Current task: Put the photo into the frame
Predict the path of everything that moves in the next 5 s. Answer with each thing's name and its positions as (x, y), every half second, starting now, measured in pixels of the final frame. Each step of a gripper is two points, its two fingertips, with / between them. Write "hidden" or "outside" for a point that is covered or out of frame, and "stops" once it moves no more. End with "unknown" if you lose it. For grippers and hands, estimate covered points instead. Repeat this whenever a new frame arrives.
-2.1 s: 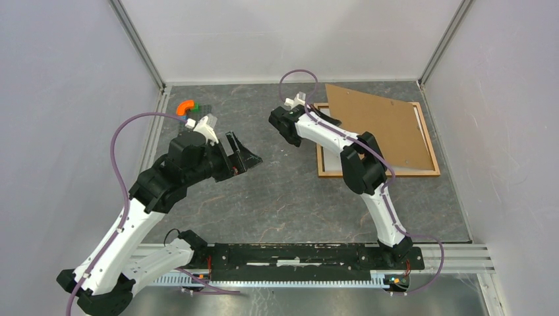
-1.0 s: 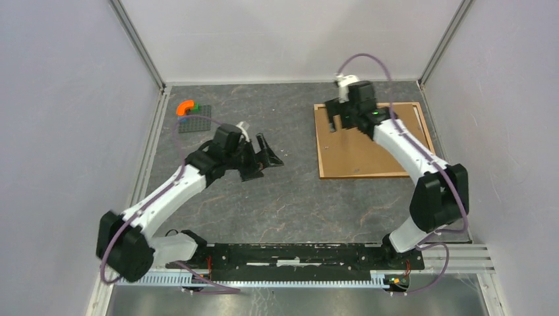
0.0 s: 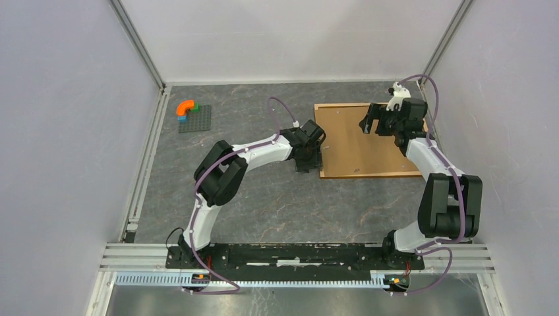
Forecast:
wooden picture frame: (374, 140) (374, 140) (374, 140) (374, 140) (374, 140) (374, 140) (356, 148) (332, 161) (327, 164) stops
brown backing board: (374, 140) (374, 140) (374, 140) (374, 140) (374, 140) (374, 140) (356, 148) (332, 161) (327, 164) stops
robot's left gripper: (309, 171)/(321, 169) (303, 173)/(318, 172) (260, 195)/(281, 195) (286, 180)/(308, 181) (290, 181)/(311, 184) (291, 181)/(312, 184) (282, 173)/(303, 172) (270, 167)/(290, 161) (269, 176)/(288, 167) stops
robot's right gripper: (361, 123)/(381, 124) (361, 123)/(380, 124) (361, 127)/(383, 128) (399, 110)/(421, 115) (402, 103)/(422, 108) (403, 102)/(423, 109) (393, 106)/(409, 113) (364, 127)/(379, 134) stops

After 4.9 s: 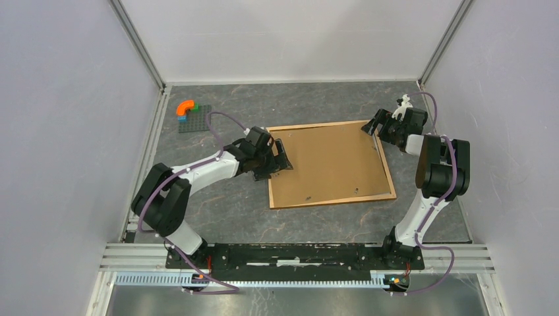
robot's left gripper: (272, 176)/(291, 167) (273, 175)/(292, 166) (274, 171)/(294, 163) (260, 165)/(280, 156) (260, 173)/(280, 165) stops
robot's right gripper: (363, 129)/(378, 134) (363, 129)/(378, 134) (363, 130)/(378, 136) (370, 142)/(387, 148) (373, 152)/(385, 156) (373, 154)/(384, 157) (370, 157)/(384, 160) (370, 159)/(382, 161) (366, 155)/(378, 158) (359, 156)/(373, 159) (361, 157)/(377, 161)

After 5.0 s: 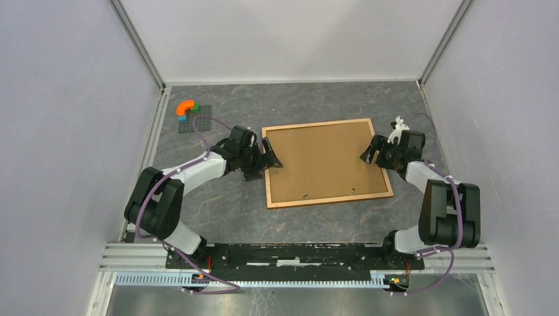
wooden picture frame: (323, 163) (323, 163) (323, 163) (323, 163) (323, 163) (321, 164) (314, 167) (307, 169) (307, 169) (307, 169) (303, 168)
brown backing board: (323, 163) (323, 163) (323, 163) (323, 163) (323, 163) (321, 164) (314, 167) (307, 169) (307, 169) (307, 169) (303, 168)
robot's left gripper: (264, 176)/(282, 166) (264, 179)/(282, 169) (264, 179)/(282, 169) (262, 179)/(281, 170) (261, 178)/(278, 173) (260, 184)/(270, 182) (253, 185)/(256, 185) (246, 186)/(249, 186) (246, 186)/(249, 186) (246, 186)/(249, 186) (241, 182)/(244, 182)
robot's right gripper: (361, 156)/(377, 160) (357, 124)/(372, 127) (352, 127)/(366, 130) (354, 127)/(371, 129) (349, 152)/(367, 150) (361, 156)/(383, 154) (365, 156)/(383, 155) (359, 159)/(372, 157) (358, 157)/(368, 156) (360, 157)/(366, 156) (352, 161)/(366, 159)

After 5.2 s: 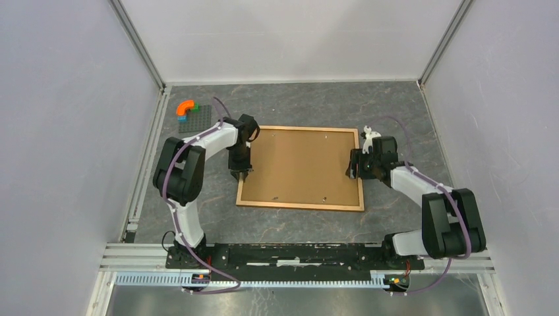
robot's left gripper: (240, 180)/(243, 180) (235, 162)/(245, 163) (248, 198)/(269, 190) (278, 216)/(288, 201) (292, 206)/(294, 202) (274, 191)/(278, 189) (254, 184)/(258, 185) stops
robot's right gripper: (346, 173)/(359, 172) (338, 193)/(354, 192) (346, 177)/(369, 177) (347, 175)/(369, 173) (347, 179)/(369, 176) (347, 181)/(369, 177) (345, 180)/(364, 176) (337, 176)/(355, 174) (334, 177)/(351, 179) (337, 180)/(348, 180) (342, 181)/(346, 180)

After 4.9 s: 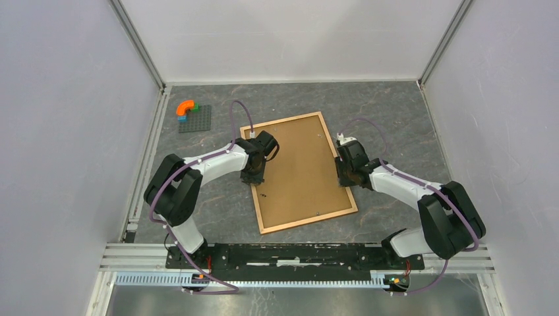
robot's right gripper: (341, 181)/(346, 180) (341, 181)/(345, 179) (338, 181)/(348, 177) (342, 181)/(345, 179) (342, 182)/(345, 181) (338, 176)/(354, 173) (328, 145)/(343, 142) (322, 137)/(334, 134) (324, 137)/(335, 134) (326, 136)/(333, 135) (329, 138)/(332, 137)

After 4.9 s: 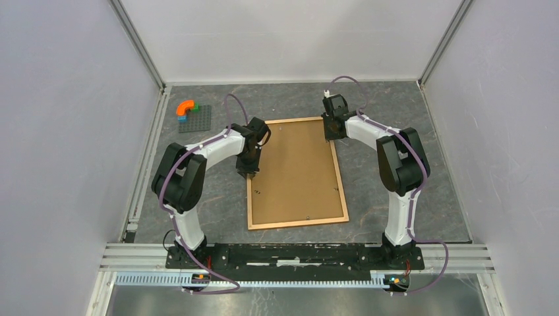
wooden picture frame: (293, 173) (293, 173) (293, 173) (293, 173) (293, 173) (293, 173) (293, 173) (304, 161) stops
brown backing board: (293, 173) (293, 173) (293, 173) (293, 173) (293, 173) (293, 173) (293, 173) (304, 161) stops
robot's left gripper: (248, 178)/(251, 178) (248, 178)/(252, 178) (248, 178)/(252, 179) (248, 178)/(252, 179) (248, 178)/(252, 179) (248, 178)/(252, 179) (247, 177)/(250, 178) (263, 147)/(266, 148) (241, 164)/(263, 162) (271, 204)/(282, 191) (276, 207)/(281, 200)
robot's right gripper: (329, 138)/(332, 137) (327, 140)/(334, 139) (327, 141)/(335, 141) (328, 139)/(337, 140) (329, 139)/(334, 140) (328, 139)/(337, 140) (322, 170)/(337, 169) (325, 195)/(339, 193) (327, 182)/(343, 178) (329, 182)/(345, 178) (331, 182)/(348, 178)

